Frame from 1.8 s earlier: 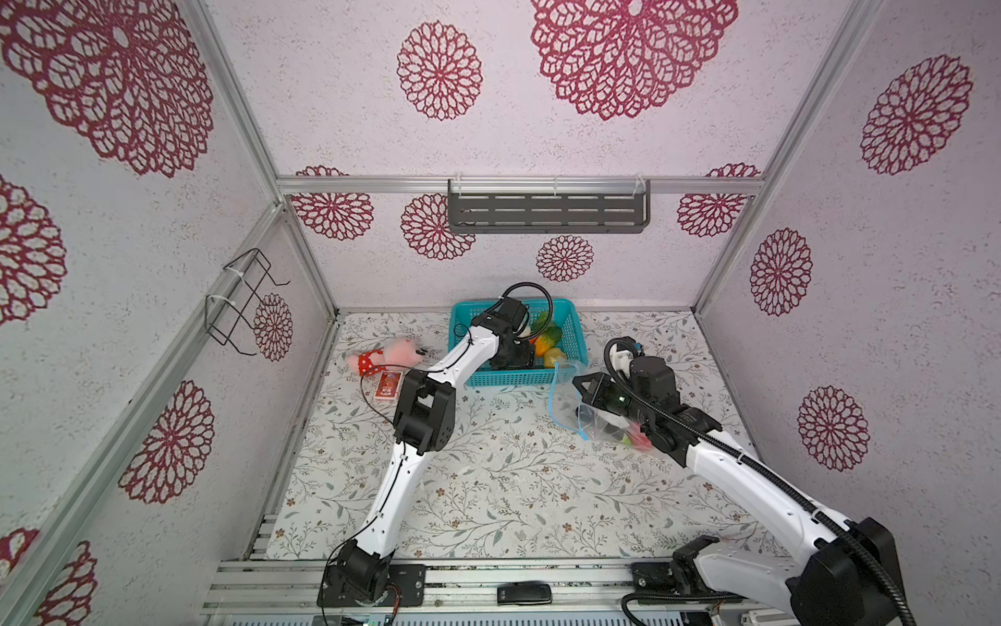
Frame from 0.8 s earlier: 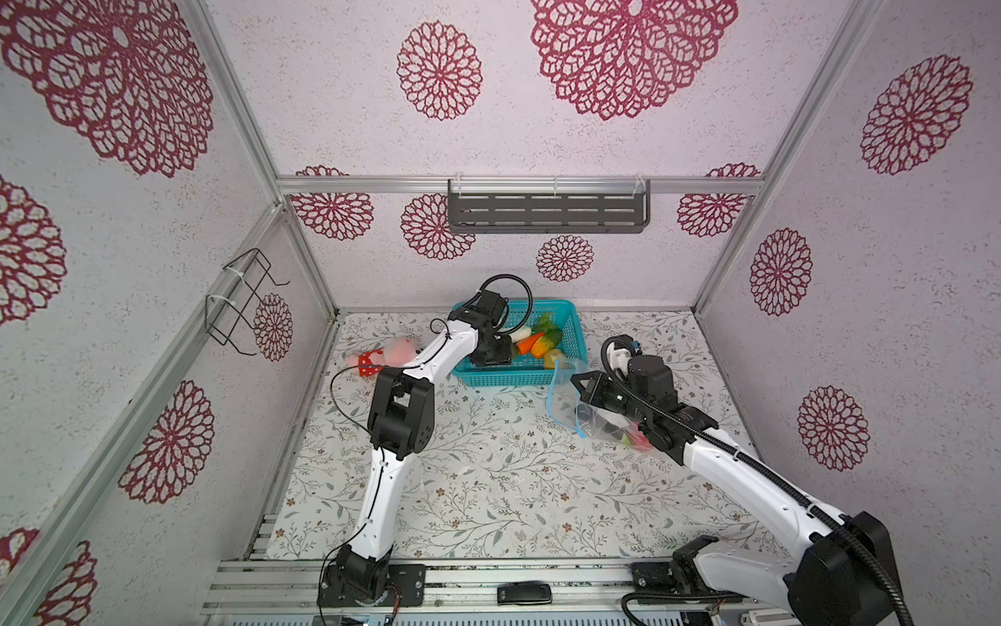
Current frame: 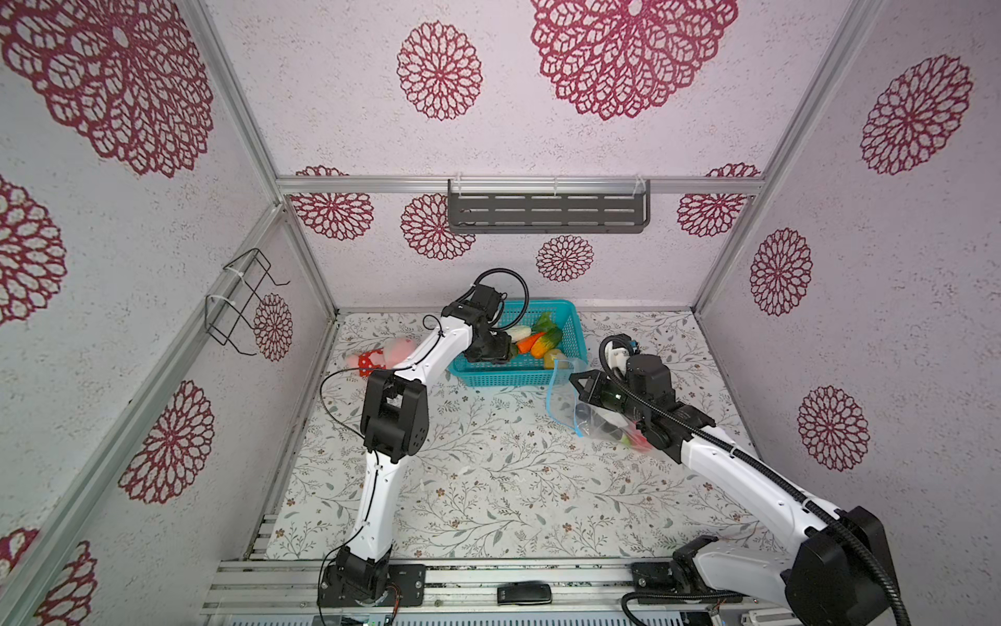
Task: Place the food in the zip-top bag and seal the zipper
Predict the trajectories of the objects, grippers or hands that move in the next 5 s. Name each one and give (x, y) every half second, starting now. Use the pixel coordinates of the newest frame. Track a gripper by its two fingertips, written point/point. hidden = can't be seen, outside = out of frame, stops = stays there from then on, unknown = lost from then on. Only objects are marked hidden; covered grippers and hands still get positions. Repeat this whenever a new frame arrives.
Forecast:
purple onion: hidden hidden (499, 355) (499, 355) (499, 355) hidden hidden hidden hidden hidden (546, 378)
robot's left gripper: (487, 358)/(509, 357) (479, 361)/(506, 361) (473, 347)/(505, 347) (483, 354)/(512, 360) (490, 346)/(517, 354) (490, 360)/(516, 367) (491, 358)/(514, 363) (490, 352)/(514, 357) (487, 350)/(512, 354) (497, 349)/(524, 355) (528, 390)/(553, 398)

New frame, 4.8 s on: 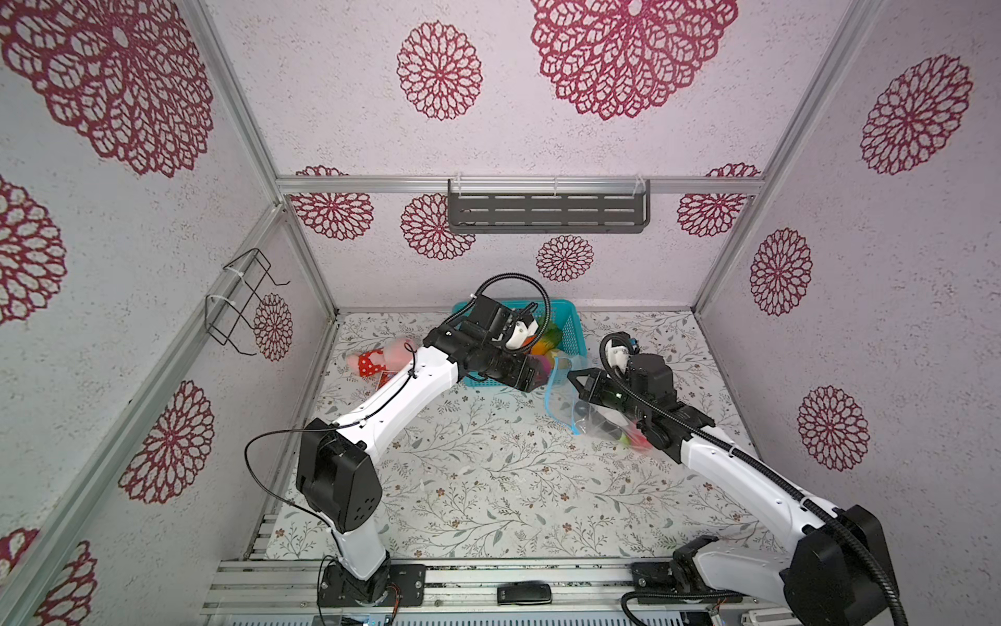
purple onion: (541, 371) (552, 387) (557, 387) (556, 392) (561, 399) (576, 411) (588, 423) stops
robot's left gripper: (518, 371)/(544, 380) (534, 391)/(558, 398) (541, 393)/(564, 398) (539, 399)/(562, 404) (544, 401)/(567, 407) (542, 401)/(567, 408) (544, 400)/(571, 407) (503, 356)/(530, 362) (482, 339)/(505, 347) (484, 331)/(507, 341) (486, 323)/(507, 334)

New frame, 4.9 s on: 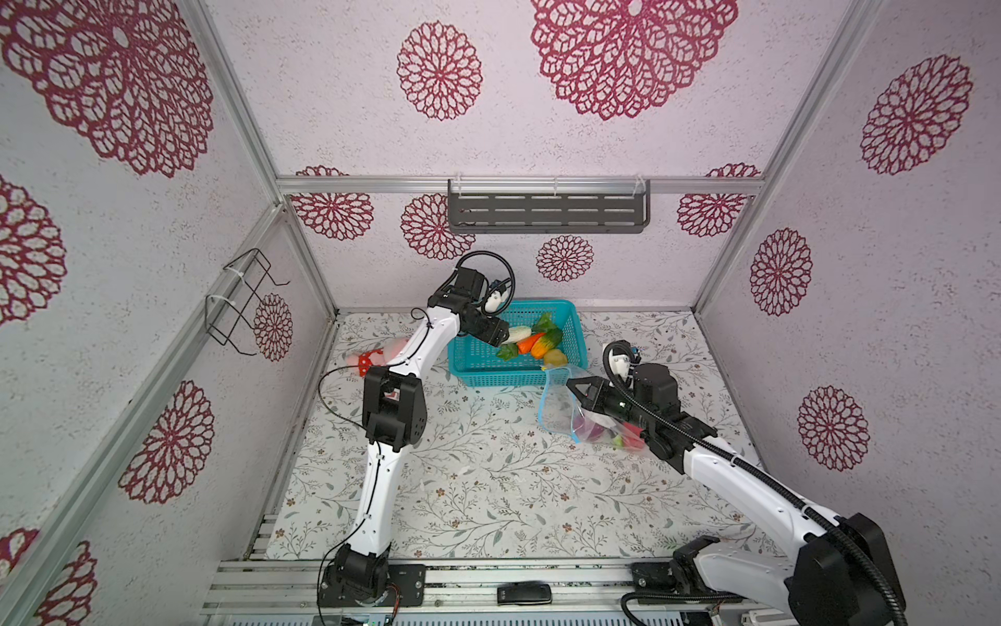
white radish with green leaves: (526, 330) (524, 331) (523, 332) (524, 332) (524, 332) (527, 330) (529, 330) (529, 331) (528, 331) (512, 337) (494, 342)
robot's left gripper: (485, 327)/(507, 337) (487, 322)/(508, 333) (484, 323)/(505, 333) (486, 332)/(506, 338) (485, 330)/(508, 336) (492, 329)/(515, 334) (499, 340)/(517, 344) (506, 340)/(526, 347) (504, 333)/(526, 340) (495, 345)/(509, 349) (482, 358)/(497, 359)

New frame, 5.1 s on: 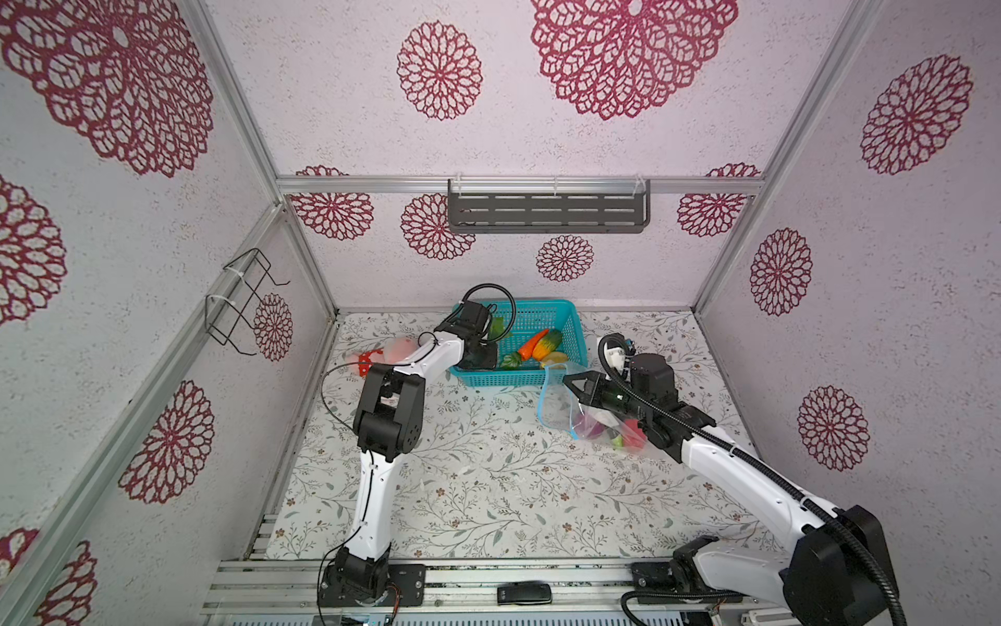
purple onion: (590, 426) (590, 426) (590, 426) (590, 426) (590, 426) (588, 421) (586, 414) stops
white radish with green leaves: (490, 343) (493, 349) (492, 349) (492, 344) (494, 334) (510, 324) (532, 316) (539, 318) (543, 331) (545, 344) (547, 365)
red tomato-like fruit: (632, 435) (632, 435) (632, 435) (632, 435) (632, 435) (630, 434) (627, 434) (619, 434) stops
robot's left gripper: (481, 363)/(496, 363) (478, 352)/(503, 352) (480, 356)/(502, 356) (482, 357)/(498, 357) (485, 336)/(501, 335) (507, 327)/(523, 328) (524, 328)/(540, 330) (536, 332)/(551, 336) (539, 347)/(553, 351) (538, 353)/(554, 358) (534, 356)/(557, 362)
robot's right gripper: (565, 379)/(565, 379) (564, 379)/(565, 379) (564, 379)/(565, 379) (564, 378)/(565, 379) (564, 379)/(565, 379) (570, 370)/(571, 371) (570, 356)/(570, 357) (567, 352)/(567, 352) stops

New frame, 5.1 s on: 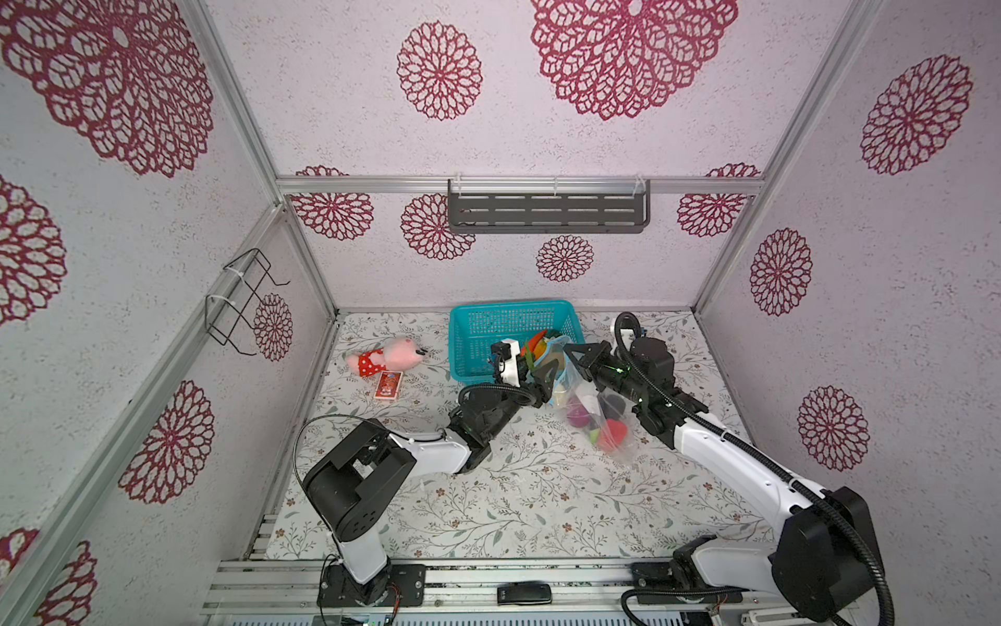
white radish with green leaves: (547, 368) (548, 380) (544, 386) (541, 388) (544, 394) (545, 396) stops
red tomato-like fruit: (613, 434) (613, 434) (606, 434) (597, 437) (590, 439) stops
dark round food piece: (612, 405) (612, 405) (607, 405) (598, 407) (591, 410) (588, 412) hidden hidden hidden hidden hidden
robot's left gripper: (534, 356)/(557, 363) (515, 343)/(540, 350) (492, 332)/(515, 336) (507, 323)/(526, 330) (529, 348)/(545, 355) (535, 343)/(545, 349) (534, 342)/(544, 346) (538, 339)/(545, 341) (543, 343)/(544, 344) stops

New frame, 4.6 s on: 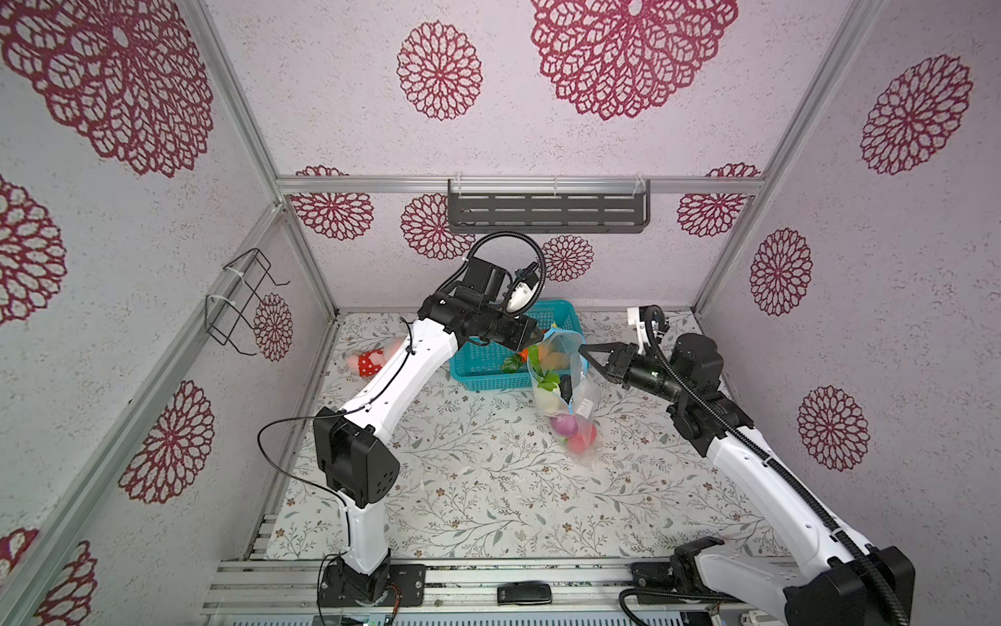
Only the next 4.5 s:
clear zip-top bag: (566, 393) (569, 394) (571, 394) (573, 394) (578, 390) (585, 385) (596, 379) (586, 385) (620, 387) (622, 398)
purple onion: (565, 424) (568, 425) (571, 426) (572, 426) (572, 425) (578, 422) (591, 418) (570, 427) (621, 425) (631, 434)
white radish with green leaves: (547, 393) (554, 397) (560, 401) (562, 401) (569, 401) (581, 397) (597, 388) (580, 388) (613, 391) (605, 396)
red tomato-like fruit: (580, 438) (583, 440) (585, 441) (586, 440) (583, 439) (588, 436) (602, 432) (577, 439) (639, 432) (657, 438)
robot's left gripper: (542, 338)/(542, 339) (547, 346)/(548, 346) (543, 344)/(562, 351) (532, 363)/(548, 367) (545, 369)/(546, 369) (576, 353)/(577, 353) (563, 349)/(564, 349) (588, 354)/(590, 354) (594, 366)/(596, 366) (544, 355)/(564, 354)
robot's right gripper: (581, 348)/(581, 349) (585, 351)/(585, 351) (589, 348)/(589, 348) (590, 346)/(590, 347) (591, 346)/(591, 347) (613, 332)/(614, 332) (631, 324)/(632, 325) (616, 332)/(616, 333) (638, 335)/(639, 335) (619, 355)/(620, 356)

